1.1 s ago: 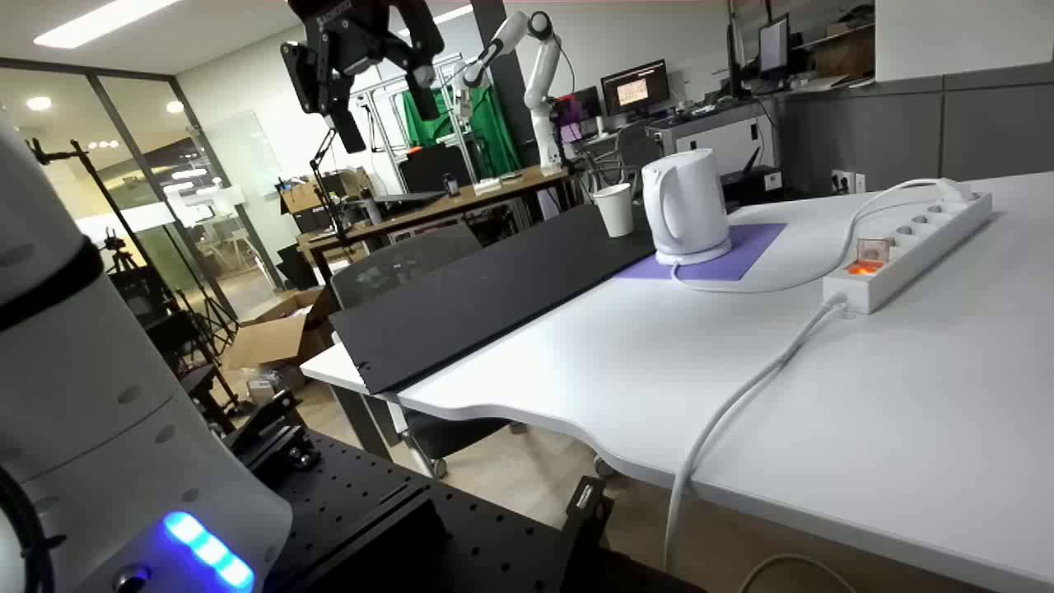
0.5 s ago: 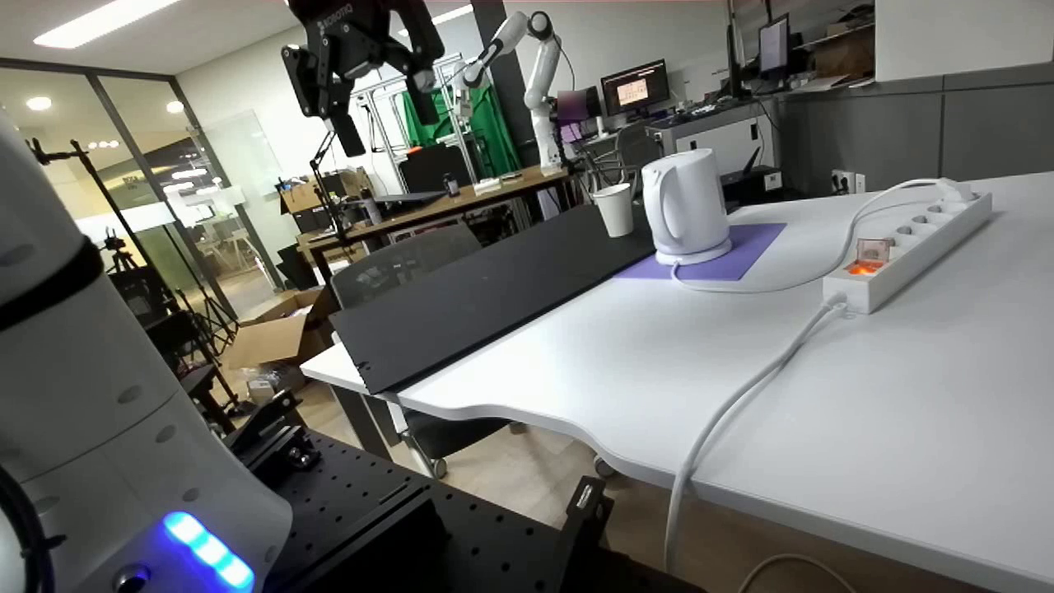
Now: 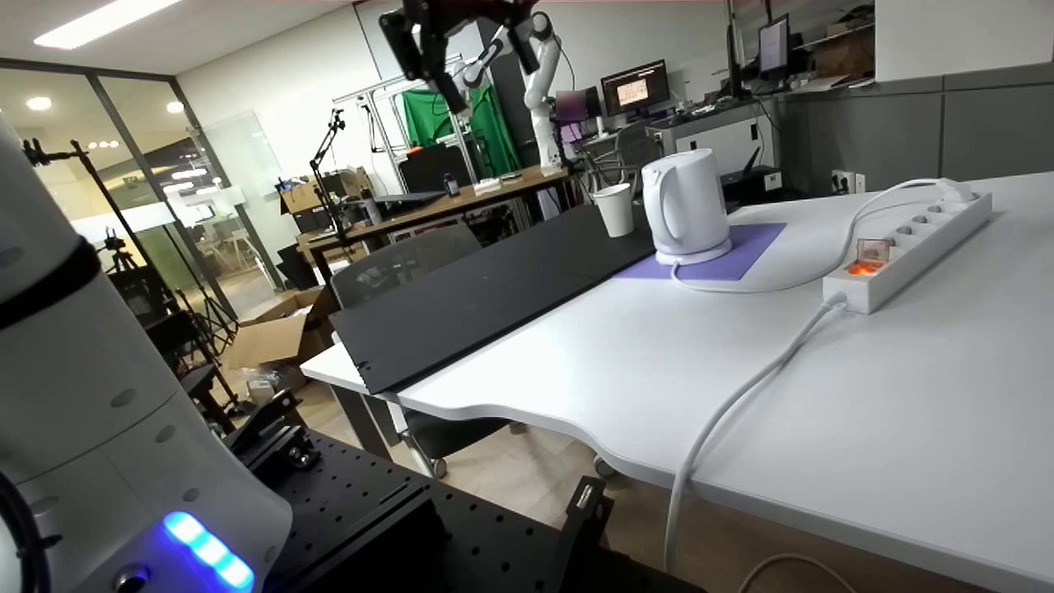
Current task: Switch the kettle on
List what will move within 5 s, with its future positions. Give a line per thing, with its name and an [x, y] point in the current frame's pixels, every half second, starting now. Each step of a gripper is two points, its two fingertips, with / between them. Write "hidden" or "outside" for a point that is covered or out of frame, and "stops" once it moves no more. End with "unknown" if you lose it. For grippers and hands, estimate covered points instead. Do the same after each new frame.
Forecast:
gripper: [533, 70]/[465, 108] [645, 60]/[605, 84] [656, 83]/[654, 84] [644, 108]/[643, 109] [645, 108]/[645, 109] [658, 120]/[658, 120] [663, 128]/[663, 128] [658, 151]/[657, 151] [646, 167]/[645, 166] [649, 170]/[648, 170] [655, 170]/[654, 170]

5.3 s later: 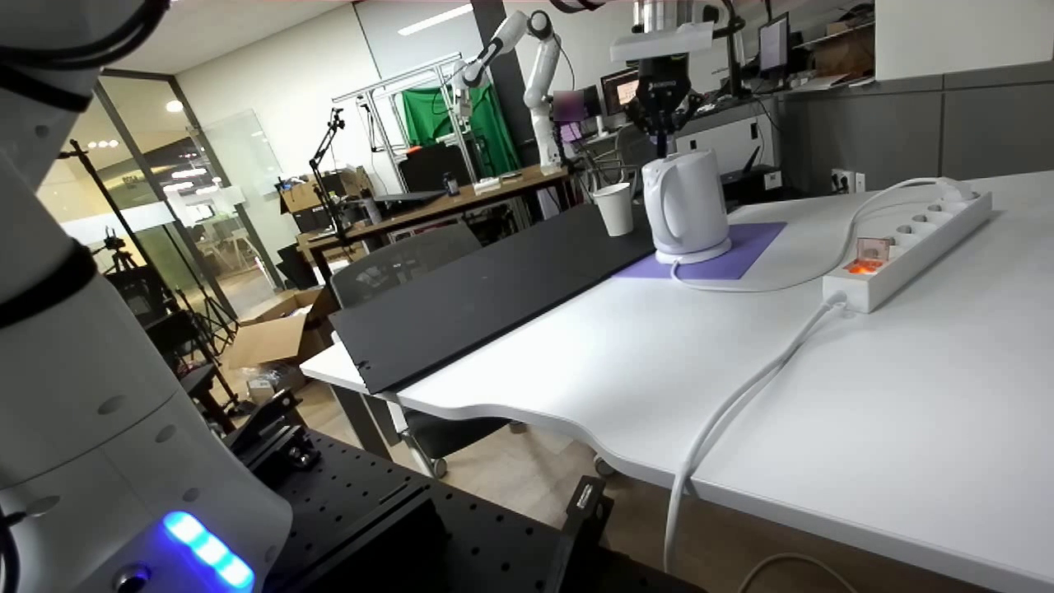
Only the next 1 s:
gripper: [663, 158]/[663, 158] [669, 128]/[664, 129] [676, 130]/[659, 134]

